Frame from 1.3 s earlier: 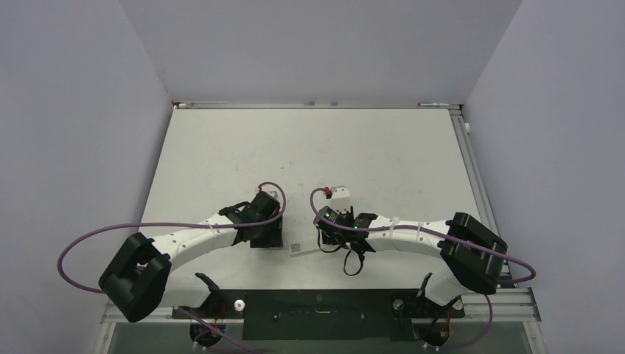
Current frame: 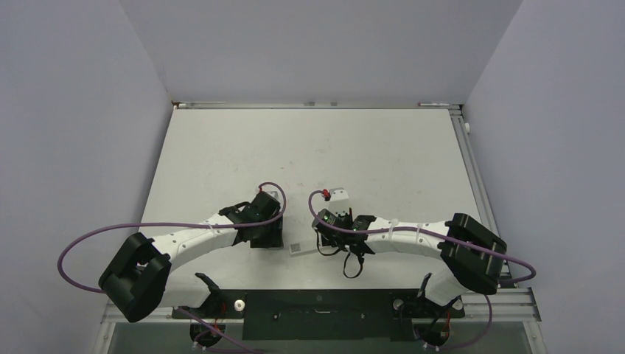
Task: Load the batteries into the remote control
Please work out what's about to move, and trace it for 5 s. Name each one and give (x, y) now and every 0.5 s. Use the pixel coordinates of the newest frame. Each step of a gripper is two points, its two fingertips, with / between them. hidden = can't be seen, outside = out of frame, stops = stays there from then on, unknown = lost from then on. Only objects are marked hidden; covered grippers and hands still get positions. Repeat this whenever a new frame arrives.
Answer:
robot's right gripper: (327, 235)/(338, 234) (327, 233)/(338, 231) (328, 240)/(340, 237) (327, 241)/(339, 238) (327, 241)/(338, 238) (326, 240)/(336, 238) (324, 241)/(334, 239) (323, 241)/(333, 239) (323, 241)/(334, 239) (324, 243)/(337, 238) (315, 243)/(332, 229)

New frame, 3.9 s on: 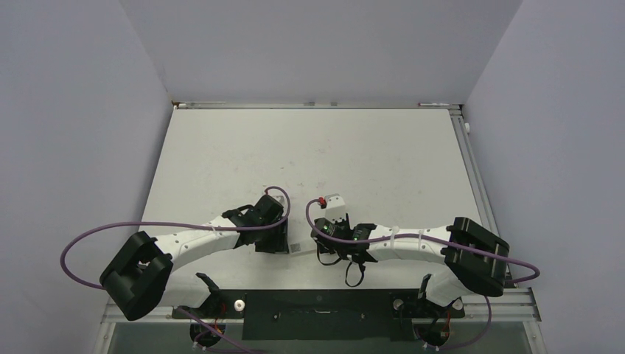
white remote control: (312, 246) (312, 246) (312, 246) (312, 246) (312, 246) (312, 246) (312, 246) (312, 245) (310, 238) (309, 232) (307, 227)
robot's left gripper: (277, 251)/(287, 251) (275, 250)/(286, 250) (268, 241)/(281, 240) (259, 229)/(275, 227) (254, 227)/(272, 225) (251, 226)/(271, 223) (250, 225)/(271, 223) (250, 225)/(270, 223) (250, 229)/(270, 224) (260, 233)/(279, 228) (272, 230)/(288, 227)
robot's right gripper: (323, 241)/(334, 239) (325, 243)/(337, 239) (315, 242)/(333, 229) (316, 249)/(328, 229) (318, 248)/(324, 225) (318, 251)/(322, 229) (320, 250)/(322, 235) (319, 250)/(322, 239) (321, 248)/(326, 239) (319, 246)/(326, 239) (309, 237)/(316, 232)

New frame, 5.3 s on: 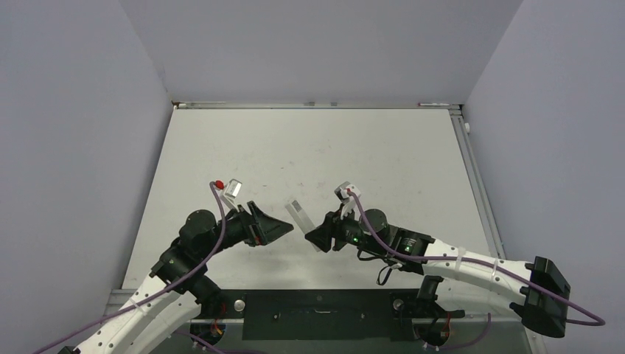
white remote control: (305, 225) (302, 227) (300, 228) (298, 229) (297, 229) (295, 228) (297, 225) (300, 230) (310, 236) (314, 240) (317, 241)
robot's left gripper: (280, 226)/(292, 225) (290, 221)/(297, 223) (293, 217)/(295, 222) (294, 220)/(296, 222) (296, 221)/(297, 222) (293, 220)/(295, 221) (295, 217)/(298, 217) (296, 224)/(302, 222) (309, 229)/(315, 228) (312, 234)/(319, 232) (306, 234)/(323, 230)
robot's right gripper: (307, 235)/(313, 230) (304, 238)/(308, 233) (300, 240)/(302, 236) (300, 239)/(301, 236) (298, 240)/(300, 237) (304, 241)/(308, 236) (322, 234)/(333, 228) (345, 228)/(363, 226) (349, 231)/(368, 229) stops

